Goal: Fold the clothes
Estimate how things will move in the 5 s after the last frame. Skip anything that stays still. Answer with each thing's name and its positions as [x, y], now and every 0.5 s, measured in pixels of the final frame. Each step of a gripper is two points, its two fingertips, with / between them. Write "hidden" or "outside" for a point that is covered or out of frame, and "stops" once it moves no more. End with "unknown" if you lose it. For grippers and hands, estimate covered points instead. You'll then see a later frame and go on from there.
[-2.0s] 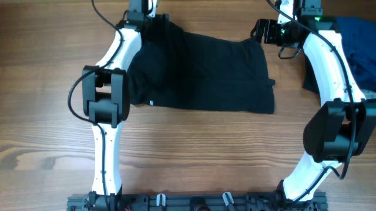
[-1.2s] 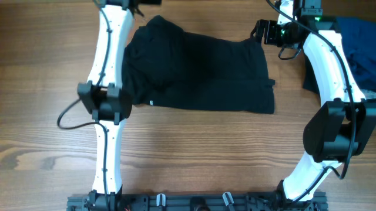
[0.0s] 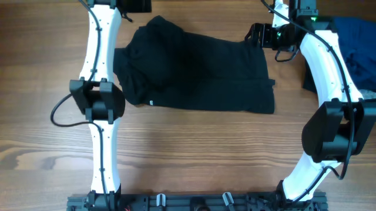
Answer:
robot's left gripper: [123, 3]/[149, 3] [134, 19]/[156, 19] [148, 23]/[168, 24] [153, 20]/[159, 20] [153, 4]/[153, 4] [151, 3]/[162, 4] [154, 18]/[163, 19] [154, 23]/[164, 24] [153, 18]/[163, 19] [150, 19]/[164, 21] [159, 20]/[159, 20]

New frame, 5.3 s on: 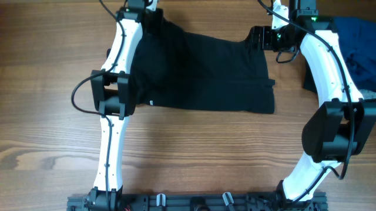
robot's left gripper: [157, 14]/[157, 14] [151, 2]/[151, 2] [151, 42]/[151, 42] [152, 47]/[161, 49] [144, 44]/[152, 45] [145, 49]/[153, 50] [146, 48]/[150, 48] [145, 49]/[151, 50] [148, 53]/[148, 53] [146, 42]/[146, 42] [136, 28]/[136, 28]

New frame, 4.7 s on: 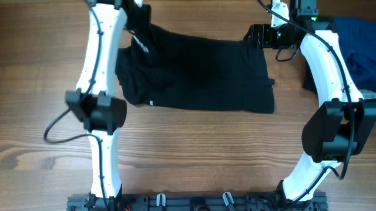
robot's left gripper: [140, 23]/[140, 23] [137, 30]/[137, 30] [137, 29]/[137, 29] [138, 28]/[138, 28] [138, 28]/[138, 28] [138, 26]/[138, 26] [139, 21]/[139, 21] [131, 23]/[131, 23] [135, 41]/[135, 41] [147, 51]/[147, 51] [145, 64]/[149, 64]
robot's right gripper: [245, 39]/[270, 39] [245, 34]/[270, 33] [245, 33]/[265, 34] [242, 36]/[258, 42] [241, 34]/[252, 38] [248, 36]/[248, 36] [259, 28]/[259, 28] [265, 34]/[265, 34] [270, 50]/[270, 50] [269, 57]/[269, 57] [265, 60]/[279, 64]

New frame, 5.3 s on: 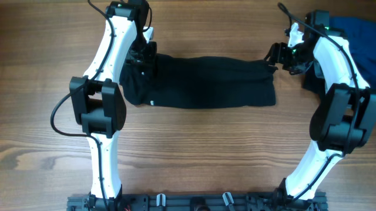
black t-shirt: [193, 81] [193, 81] [193, 81] [192, 81] [193, 81] [202, 82] [204, 82] [198, 81] [193, 81] [190, 81] [190, 81]
robot's left gripper: [139, 66]/[153, 67] [133, 60]/[154, 62] [135, 56]/[135, 56] [120, 56]/[121, 56] [119, 56]/[121, 56] [119, 56]/[121, 56] [119, 56]/[121, 56] [119, 54]/[121, 54] [119, 54]/[121, 54] [119, 54]/[121, 54] [120, 52]/[122, 52]
robot's right gripper: [266, 61]/[283, 67] [268, 63]/[285, 69] [262, 76]/[278, 82] [254, 74]/[267, 77] [260, 81]/[260, 82] [278, 83]/[278, 84] [266, 80]/[266, 80] [238, 74]/[239, 74] [210, 77]/[219, 79] [202, 77]/[216, 79] [215, 73]/[230, 74]

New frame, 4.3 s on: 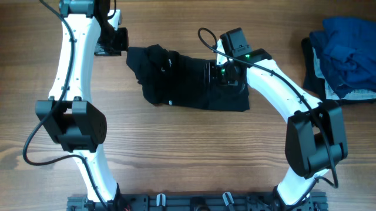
black t-shirt: [190, 81] [190, 81] [190, 81] [190, 81] [190, 81] [190, 81] [190, 81] [191, 81] [192, 81] [194, 81] [201, 81]
robot's left gripper: [120, 54]/[121, 54] [119, 54]/[121, 54] [121, 52]/[123, 52] [121, 52]/[123, 52] [119, 50]/[132, 50] [123, 50]/[136, 52] [135, 56]/[141, 57] [140, 68]/[140, 68] [136, 46]/[136, 46] [170, 48]/[170, 48] [206, 51]/[206, 51]
robot's right gripper: [200, 78]/[213, 80] [215, 76]/[230, 77] [213, 67]/[225, 67] [201, 71]/[211, 68] [204, 53]/[224, 48] [234, 46]/[257, 46] [235, 46]/[258, 46] [235, 46]/[258, 46] [235, 45]/[258, 45] [238, 44]/[262, 43] [264, 35]/[289, 41]

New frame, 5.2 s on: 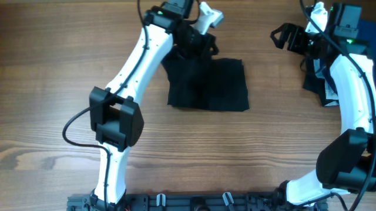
black t-shirt: [206, 81] [214, 82] stops
robot's left gripper: [218, 51]/[218, 51] [254, 56]/[254, 56] [266, 66]/[266, 66] [281, 71]/[296, 92] [260, 42]/[279, 58] [183, 9]/[209, 12] [178, 13]/[203, 17] [176, 13]/[202, 16] stops
robot's right gripper: [272, 34]/[296, 41] [276, 34]/[299, 42] [309, 27]/[330, 40] [326, 25]/[347, 40] [326, 34]/[345, 51] [251, 63]/[272, 56] [226, 83]/[240, 67] [225, 90]/[231, 84] [229, 91]/[229, 91] [245, 80]/[245, 80] [232, 82]/[241, 77]

